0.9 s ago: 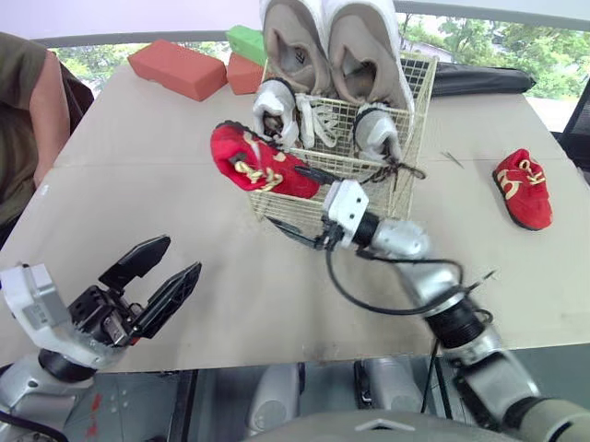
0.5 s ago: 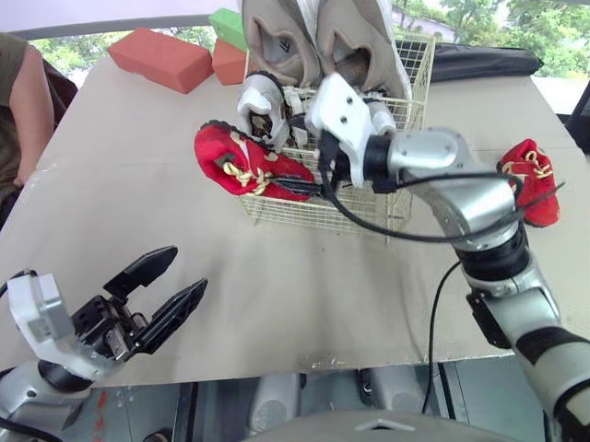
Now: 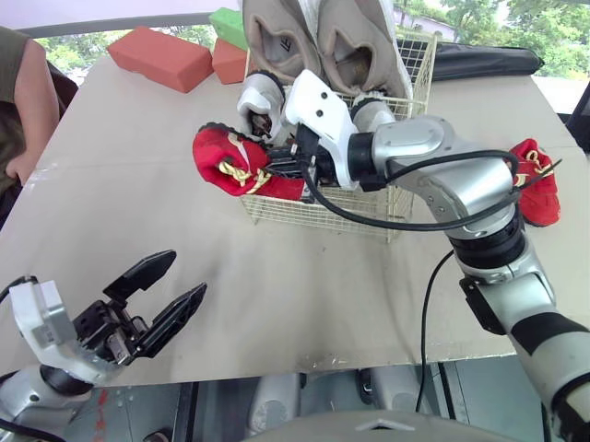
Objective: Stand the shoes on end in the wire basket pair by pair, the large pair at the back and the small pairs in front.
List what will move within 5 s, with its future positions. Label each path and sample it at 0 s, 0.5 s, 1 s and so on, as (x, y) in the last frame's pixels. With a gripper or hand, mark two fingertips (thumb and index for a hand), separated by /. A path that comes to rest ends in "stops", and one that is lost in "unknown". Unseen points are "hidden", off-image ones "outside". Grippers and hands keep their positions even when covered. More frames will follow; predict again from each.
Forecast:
small red shoe: (247, 166) (254, 153) (255, 166) (267, 170) stops
small red shoe: (529, 183) (529, 183) (526, 186) (526, 186) (529, 185) (531, 185) (536, 185) (508, 166) (458, 135) (412, 115) (381, 144)
left gripper: (176, 251)/(206, 284) (182, 250)/(213, 280) (179, 249)/(209, 278) (196, 245)/(223, 276) (294, 235)/(315, 279) (343, 212)/(365, 262) (358, 208)/(378, 263) (341, 206)/(360, 260) (308, 203)/(328, 252) (273, 204)/(294, 249) (240, 221)/(263, 257)
right gripper: (265, 152)/(264, 168) (278, 153)/(275, 165) (277, 174)/(273, 185) (334, 180)/(310, 216) (435, 180)/(408, 217) (534, 158)/(506, 183) (542, 153)/(532, 178) (519, 148)/(510, 168) (476, 141)/(462, 149) (436, 139)/(417, 139) (412, 163)/(387, 169)
human hand: (7, 171)/(16, 185) outside outside (30, 190)/(26, 200) (29, 177)/(29, 185) (26, 177)/(29, 185) (24, 175)/(27, 183) (27, 176)/(29, 184) (33, 180)/(32, 189) (36, 185)/(34, 194) (29, 190)/(29, 198)

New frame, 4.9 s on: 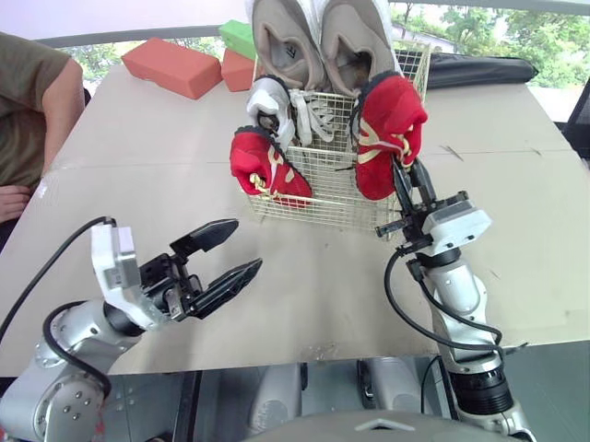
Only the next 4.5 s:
small red shoe: (267, 170) (267, 170) (267, 170) (271, 169) (275, 168) (276, 167) (274, 157) (278, 165) stops
small red shoe: (388, 134) (351, 185) (353, 185) (357, 186) (362, 187) (363, 188) (365, 176) (383, 172) (390, 177) (392, 184)
left gripper: (239, 222)/(263, 260) (244, 215)/(266, 249) (252, 232)/(269, 267) (256, 231)/(273, 268) (259, 225)/(276, 265) (263, 224)/(280, 264) (262, 229)/(280, 268) (264, 221)/(283, 259) (260, 231)/(279, 266) (255, 247)/(272, 278)
right gripper: (411, 157)/(393, 157) (416, 189)/(366, 221) (370, 167)/(348, 220) (361, 165)/(346, 210) (361, 168)/(349, 197) (362, 168)/(349, 195) (371, 154)/(364, 167) (399, 158)/(391, 167) (424, 189)/(407, 209) (447, 224)/(419, 258)

